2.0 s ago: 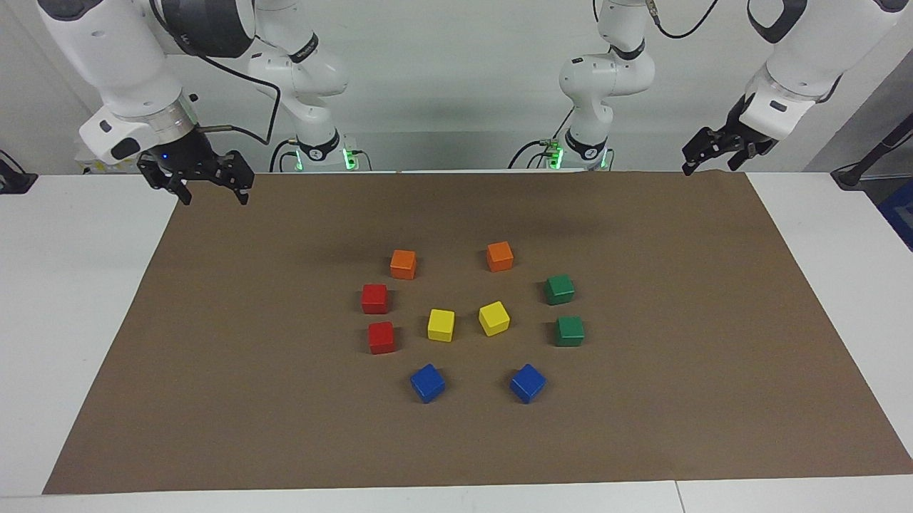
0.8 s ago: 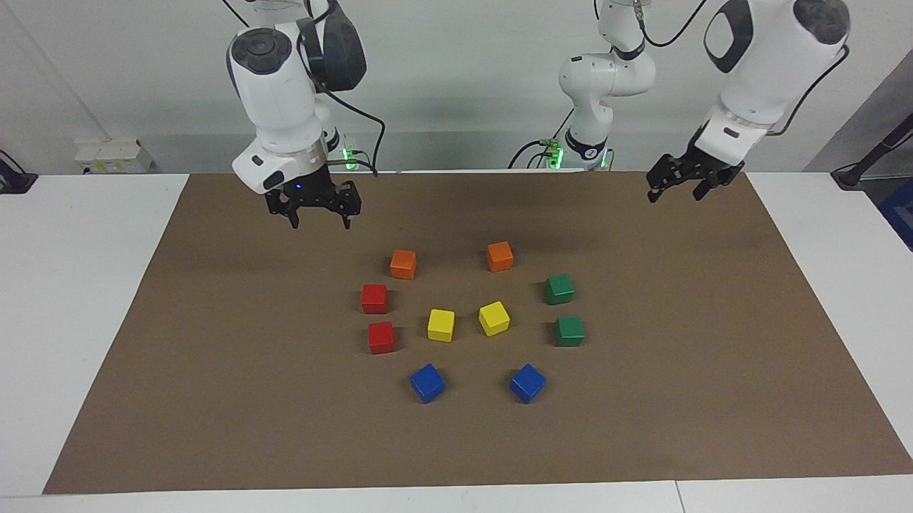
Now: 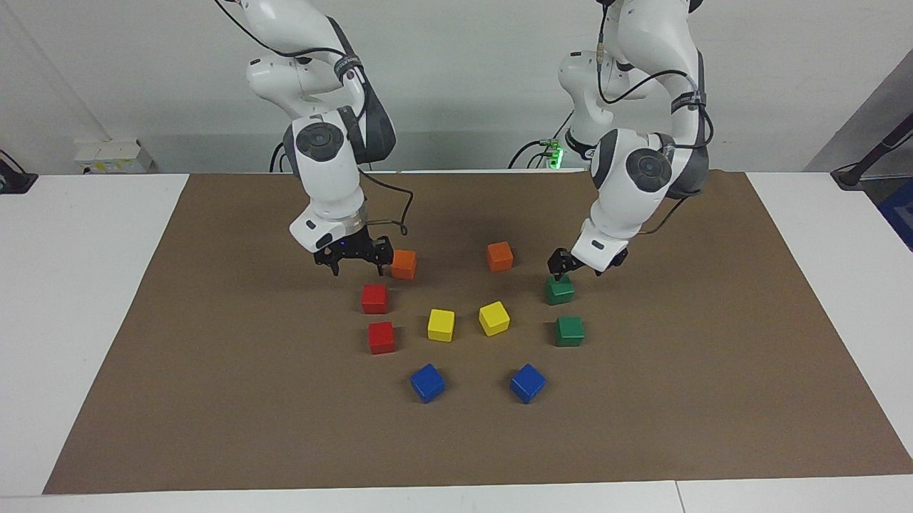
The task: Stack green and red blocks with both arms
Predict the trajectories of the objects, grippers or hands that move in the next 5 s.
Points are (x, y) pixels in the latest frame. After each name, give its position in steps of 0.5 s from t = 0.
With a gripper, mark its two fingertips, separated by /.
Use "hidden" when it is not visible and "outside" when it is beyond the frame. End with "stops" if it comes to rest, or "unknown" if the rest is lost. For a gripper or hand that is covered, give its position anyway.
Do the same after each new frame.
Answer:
red block: (374, 298) (374, 298) (373, 298) (331, 305) (250, 321) (256, 326) stops
green block: (559, 289) (559, 289) (559, 289) (559, 289) (563, 288) (663, 263) (707, 261) (699, 275) stops
robot's left gripper: (558, 278)/(595, 274) (544, 289)/(579, 284) (542, 292)/(577, 287) (543, 294)/(573, 290) (546, 292)/(566, 289) (649, 255)/(670, 254) (693, 263)/(712, 260) (684, 278)/(703, 277) (683, 278)/(707, 277) (702, 262)/(741, 262) (612, 291)/(653, 291)
robot's right gripper: (337, 274)/(378, 274) (343, 287)/(383, 289) (353, 297)/(389, 300) (322, 305)/(346, 304) (241, 322)/(265, 319) (248, 329)/(272, 326) (240, 330)/(279, 326) (230, 308)/(278, 304) (343, 306)/(388, 306) (350, 332)/(392, 332) (363, 335)/(398, 334)

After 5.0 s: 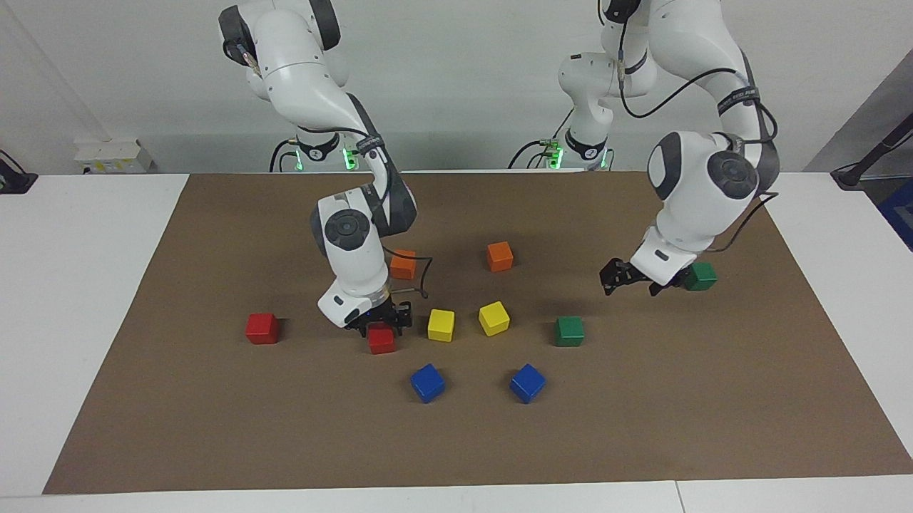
red block: (381, 338) (286, 328) (256, 328) (250, 325) (253, 320) stops
green block: (569, 331) (569, 331) (569, 331) (569, 331) (622, 307) (693, 271) (717, 266) stops
robot's left gripper: (609, 292)/(650, 293) (563, 322)/(603, 326) (557, 331)/(596, 335) (556, 332)/(579, 334) (602, 311)/(626, 311) (711, 252)/(734, 253) (703, 264)/(725, 265) (702, 269)/(723, 269) (700, 269)/(721, 270) (694, 266)/(728, 266) (718, 240)/(757, 238)
robot's right gripper: (363, 335)/(397, 334) (277, 322)/(303, 319) (238, 325)/(264, 323) (241, 319)/(266, 317) (242, 315)/(267, 313) (242, 316)/(267, 314) (238, 314)/(273, 311) (234, 313)/(277, 309) (220, 235)/(272, 230) (209, 175)/(264, 171) (204, 186)/(257, 182)

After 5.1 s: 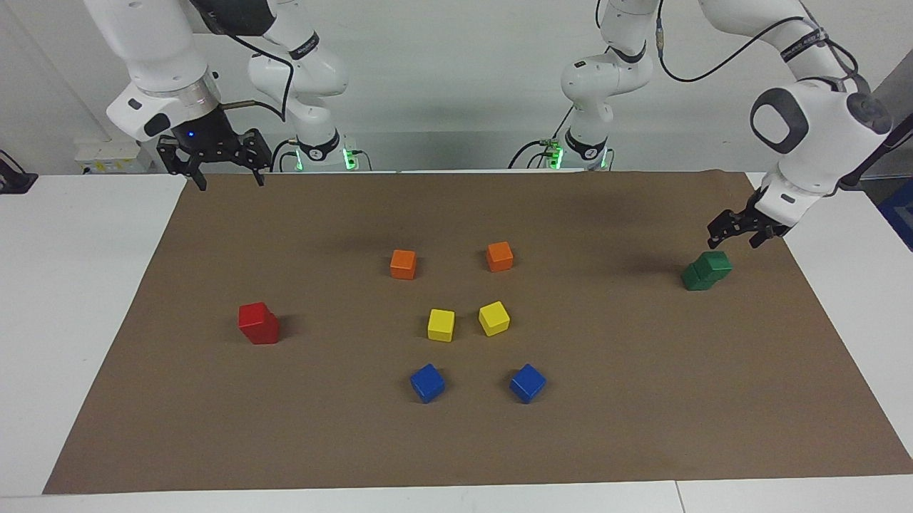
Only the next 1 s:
robot's left gripper: (722, 233)/(762, 230) (715, 195)/(758, 189) (705, 161)/(749, 156)

